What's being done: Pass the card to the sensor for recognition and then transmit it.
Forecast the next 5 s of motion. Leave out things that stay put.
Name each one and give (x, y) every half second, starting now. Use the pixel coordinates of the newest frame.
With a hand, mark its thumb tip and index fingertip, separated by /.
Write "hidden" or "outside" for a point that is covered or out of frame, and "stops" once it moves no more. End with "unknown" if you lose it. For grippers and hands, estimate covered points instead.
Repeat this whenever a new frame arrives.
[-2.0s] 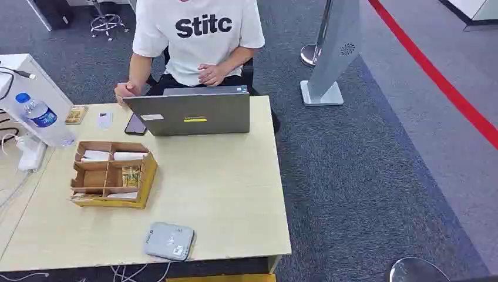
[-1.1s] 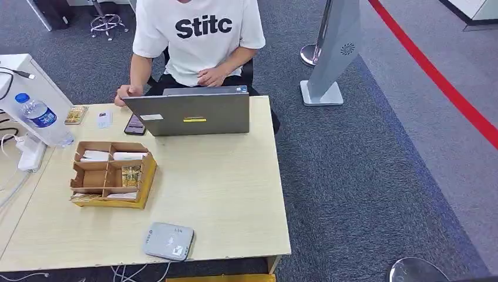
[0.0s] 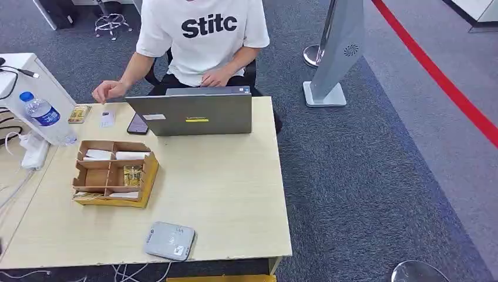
white ID card: (107, 119) (116, 102) (89, 91) (93, 115) (93, 103) (132, 135) (160, 222) (170, 235) (176, 236) (157, 225) (116, 164)
left robot hand: outside (75, 189)/(30, 139) (90, 138)/(77, 84) (91, 123)/(88, 82) (87, 107)/(86, 95) (129, 138)/(127, 129) (161, 223)/(160, 213) (169, 239)/(167, 229) (174, 237)/(173, 227) (158, 226)/(156, 217) (118, 167)/(115, 158)
human hand on the left: (108, 96)/(103, 102) (117, 93)/(112, 96) (91, 79)/(84, 83) (102, 106)/(97, 107) (103, 101)/(93, 98) (137, 96)/(129, 105) (135, 95)/(127, 101) (137, 94)/(129, 101) (135, 93)/(128, 99) (139, 89)/(135, 97) (136, 92)/(130, 100)

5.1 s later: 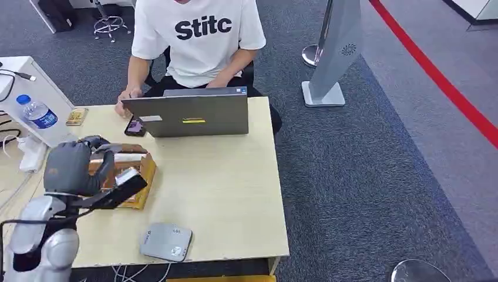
white ID card: (107, 149) (95, 127) (97, 119) (106, 119) stops
left robot hand: (109, 153)/(106, 143) (92, 133)/(90, 123) (89, 129)/(80, 101) (97, 137)/(75, 78) (104, 213)/(95, 155) (91, 257)/(95, 202) (78, 259)/(87, 206) (80, 242)/(83, 195) (83, 234)/(84, 189) (79, 227)/(79, 181) (71, 224)/(69, 178)
human hand on the left: (135, 93)/(128, 101) (96, 106)/(103, 122) (91, 111)/(98, 126) (110, 111)/(107, 118) (135, 96)/(128, 103) (143, 92)/(135, 99) (141, 91)/(133, 99) (139, 91)/(133, 99) (138, 94)/(130, 104) (139, 98)/(127, 114) (141, 98)/(127, 116)
human hand on the right: (209, 85)/(207, 90) (210, 85)/(208, 91) (208, 85)/(206, 91) (205, 85)/(204, 91) (196, 82)/(194, 89) (170, 12)/(157, 12) (163, 3)/(147, 0) (151, 2)/(140, 1) (157, 29)/(149, 29) (183, 71)/(179, 75) (195, 79)/(192, 84)

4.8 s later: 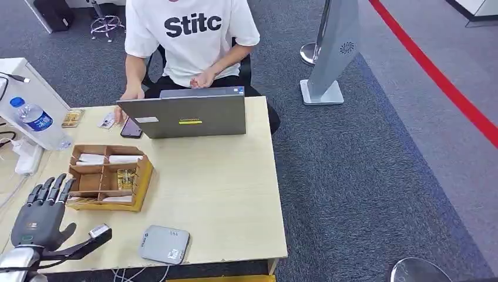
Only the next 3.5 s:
left robot hand: (74, 225)/(72, 179) (66, 223)/(64, 176) (70, 222)/(68, 176) (74, 222)/(72, 175) (83, 221)/(82, 175) (87, 213)/(89, 185) (72, 206)/(75, 196) (51, 187)/(51, 178)
human hand on the left: (140, 97)/(127, 114) (142, 100)/(127, 119) (123, 102)/(106, 115) (103, 104)/(86, 111) (97, 110)/(88, 111) (99, 111)/(92, 114) (99, 111)/(92, 115) (71, 121)/(57, 132)

